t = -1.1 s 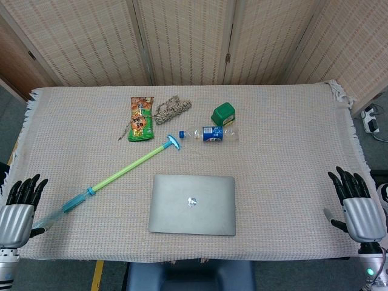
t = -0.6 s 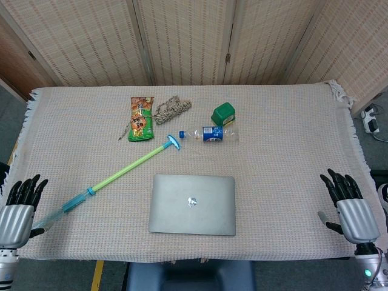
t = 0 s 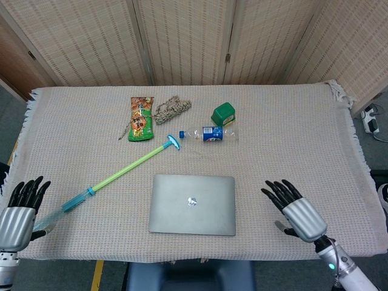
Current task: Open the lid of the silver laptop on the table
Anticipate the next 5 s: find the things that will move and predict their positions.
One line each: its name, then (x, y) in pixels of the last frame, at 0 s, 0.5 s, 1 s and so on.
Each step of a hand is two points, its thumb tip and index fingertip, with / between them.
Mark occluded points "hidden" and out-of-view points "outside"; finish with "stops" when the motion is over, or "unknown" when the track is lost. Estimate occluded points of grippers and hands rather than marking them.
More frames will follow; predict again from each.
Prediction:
silver laptop: (192, 205) (192, 205) (192, 205) (192, 205) (192, 202) (191, 197) (192, 192) (192, 191) (192, 190) (193, 189) (194, 186)
left robot hand: (54, 226)/(50, 181) (57, 226)/(54, 183) (62, 223)/(61, 182) (62, 223)/(61, 182) (62, 223)/(62, 182) (72, 224)/(76, 183) (98, 228)/(110, 197) (123, 227)/(140, 208) (147, 230)/(167, 214) (157, 227)/(176, 212) (159, 225)/(175, 210)
right robot hand: (276, 222)/(261, 189) (225, 235)/(201, 210) (199, 236)/(173, 215) (189, 235)/(163, 216) (188, 233)/(162, 214) (187, 228)/(163, 213) (188, 223)/(163, 205) (189, 219)/(165, 199) (189, 216)/(165, 196) (189, 215)/(166, 195) (191, 213)/(168, 193)

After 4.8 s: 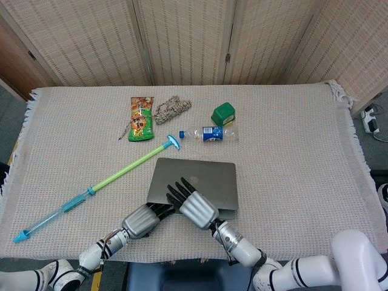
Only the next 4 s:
silver laptop: (193, 188) (195, 184) (197, 182) (198, 178) (198, 171) (197, 165) stops
left robot hand: (159, 226)/(175, 210) (159, 224)/(175, 209) (159, 223)/(175, 209) (159, 223)/(175, 208) (160, 223)/(175, 208) (160, 222)/(175, 208) (158, 222)/(174, 207) (132, 204)/(148, 185) (80, 192)/(89, 167)
right robot hand: (190, 215)/(167, 194) (192, 208)/(170, 188) (194, 191)/(175, 168) (198, 168)/(180, 144) (203, 145)/(188, 119) (207, 127)/(195, 99) (207, 120)/(195, 91) (236, 138)/(223, 111) (296, 178)/(287, 149)

